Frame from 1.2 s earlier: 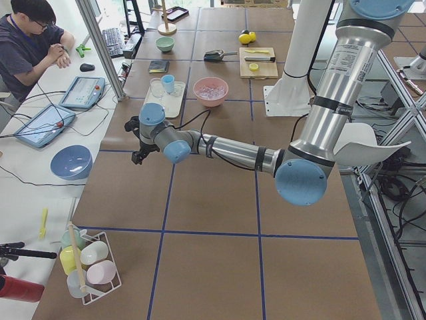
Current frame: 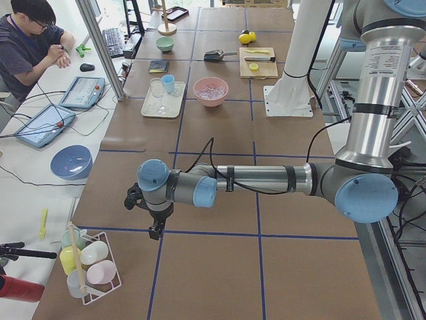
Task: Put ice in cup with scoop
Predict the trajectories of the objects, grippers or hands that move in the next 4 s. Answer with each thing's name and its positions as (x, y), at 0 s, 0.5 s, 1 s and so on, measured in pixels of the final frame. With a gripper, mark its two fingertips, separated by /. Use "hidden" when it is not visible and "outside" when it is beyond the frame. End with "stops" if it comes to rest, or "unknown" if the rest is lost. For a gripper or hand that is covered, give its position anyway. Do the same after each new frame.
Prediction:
robot's left gripper: (160, 234)/(170, 212) (176, 235)/(183, 212) (180, 236)/(187, 212) (172, 236)/(181, 213) (167, 238)/(177, 216) (178, 233)/(187, 210) stops

